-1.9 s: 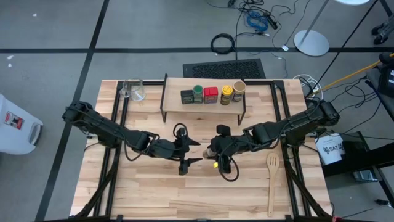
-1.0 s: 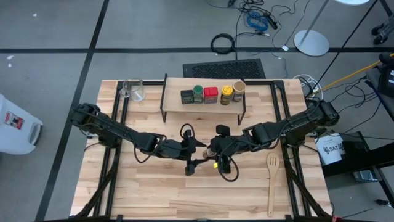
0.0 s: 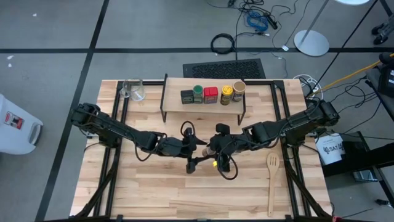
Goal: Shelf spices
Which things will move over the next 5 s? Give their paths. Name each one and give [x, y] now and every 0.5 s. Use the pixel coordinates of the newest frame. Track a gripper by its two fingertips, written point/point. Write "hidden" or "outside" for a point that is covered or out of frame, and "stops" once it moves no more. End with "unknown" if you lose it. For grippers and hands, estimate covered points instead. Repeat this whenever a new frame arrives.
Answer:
robot's left gripper: [207, 143]/[209, 157] [212, 146]/[213, 159] [211, 147]/[212, 161] [211, 149]/[212, 160] [211, 149]/[212, 160] [211, 149]/[212, 160] [211, 150]/[212, 159] [211, 150]/[210, 160] stops
robot's right gripper: [207, 156]/[207, 148] [207, 156]/[207, 148] [207, 156]/[207, 148] [208, 156]/[208, 148] [208, 156]/[208, 148] [208, 156]/[208, 148] [208, 157]/[208, 148] [209, 158]/[209, 142] [209, 165]/[208, 147] [202, 164]/[202, 146] [200, 163]/[200, 149]

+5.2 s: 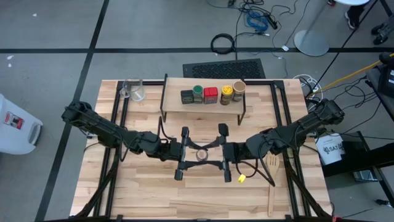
small pink salt jar: [202, 155] [202, 155] [202, 154] [201, 153] [200, 152] [199, 150] [199, 150] [199, 150] [200, 149] [200, 148] [197, 140]
robot's left gripper: [208, 149]/[207, 161] [208, 148]/[206, 164] [200, 143]/[199, 160] [200, 142]/[199, 160] [202, 141]/[201, 159] [204, 139]/[204, 156] [204, 141]/[204, 153] stops
robot's right gripper: [200, 161]/[199, 150] [200, 161]/[199, 151] [200, 159]/[199, 149] [199, 157]/[199, 147] [199, 157]/[199, 147] [197, 155]/[197, 146] [197, 155]/[197, 145] [197, 156]/[197, 145] [198, 158]/[197, 145] [201, 159]/[201, 141] [210, 155]/[213, 137]

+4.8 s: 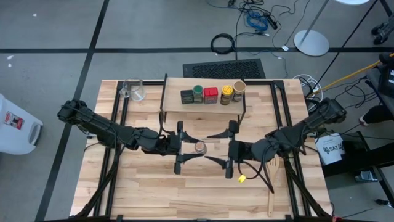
small pink salt jar: [201, 148] [191, 127] [184, 116] [178, 105] [173, 96] stops
robot's left gripper: [204, 142]/[204, 153] [195, 122]/[196, 133] [174, 96]/[178, 105] [173, 95]/[175, 103] [173, 93]/[176, 99] [175, 92]/[177, 99] [176, 93]/[179, 99] [175, 92]/[178, 100] [170, 86]/[173, 95] [166, 100]/[166, 111] [166, 116]/[165, 128]
robot's right gripper: [205, 156]/[207, 138] [217, 158]/[220, 140] [218, 158]/[221, 140] [218, 158]/[221, 140] [218, 158]/[221, 140] [218, 158]/[221, 140] [218, 158]/[221, 140] [218, 158]/[221, 140] [218, 158]/[221, 140] [219, 158]/[221, 140] [219, 150]/[222, 137]

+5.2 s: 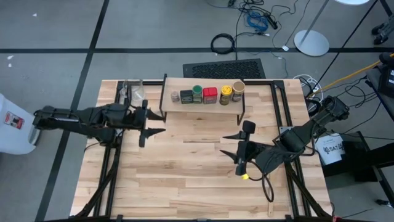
robot's left gripper: [166, 119]/[166, 129] [163, 139]/[163, 139] [159, 145]/[159, 146] [155, 142]/[155, 142] [156, 138]/[156, 139] [158, 141]/[158, 141] [158, 140]/[158, 141] [158, 140]/[158, 140] [158, 140]/[158, 140] [158, 138]/[158, 138] [157, 134]/[157, 134]
robot's right gripper: [221, 149]/[223, 137] [228, 137]/[229, 136] [236, 136]/[236, 136] [241, 144]/[241, 144] [240, 146]/[240, 146] [240, 145]/[240, 145] [239, 145]/[239, 145] [241, 142]/[241, 142] [243, 132]/[243, 132] [245, 135]/[245, 135] [245, 135]/[245, 135]

